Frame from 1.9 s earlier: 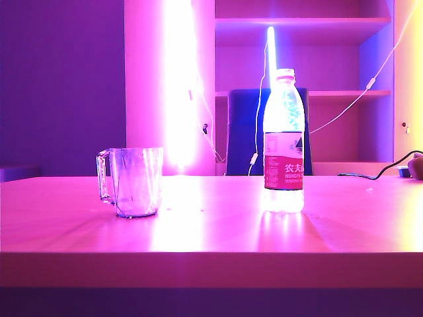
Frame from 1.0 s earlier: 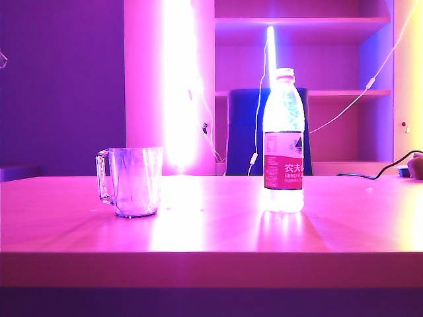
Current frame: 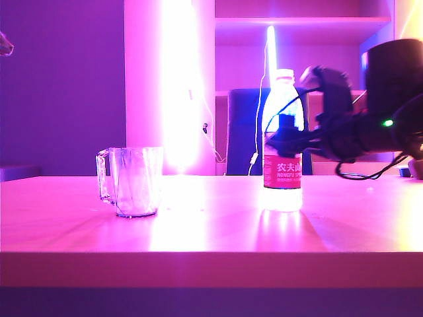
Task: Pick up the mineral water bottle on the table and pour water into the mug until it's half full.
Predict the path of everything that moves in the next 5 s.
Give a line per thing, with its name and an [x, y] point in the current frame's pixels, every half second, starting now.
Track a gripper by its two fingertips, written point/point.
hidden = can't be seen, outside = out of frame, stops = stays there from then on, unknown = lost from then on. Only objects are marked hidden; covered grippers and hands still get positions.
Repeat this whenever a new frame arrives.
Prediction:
clear water bottle with red label: [283, 141] [278, 139] [244, 127] [230, 134] [225, 132] [222, 123] [217, 111] [220, 108] [224, 110] [218, 126] [230, 136]
robot's left gripper: [1, 51]/[1, 51] [1, 51]/[1, 51] [0, 52]/[0, 52] outside outside outside stops
robot's right gripper: [267, 144]/[304, 148] [262, 150]/[286, 152] [238, 143]/[256, 136] [226, 147]/[235, 128] [227, 153]/[227, 132] [228, 138]/[225, 115] [225, 125]/[220, 103] [229, 124]/[224, 101] [231, 125]/[228, 102] [204, 145]/[226, 130] [217, 137]/[242, 138]

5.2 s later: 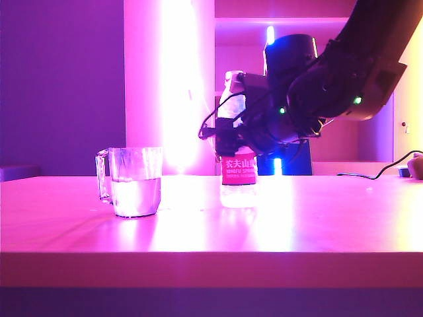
robot's right gripper: [219, 149]/[245, 151] [212, 150]/[252, 152] [220, 140]/[265, 142] [240, 91]/[289, 100] [259, 9]/[260, 9] outside outside outside outside outside outside

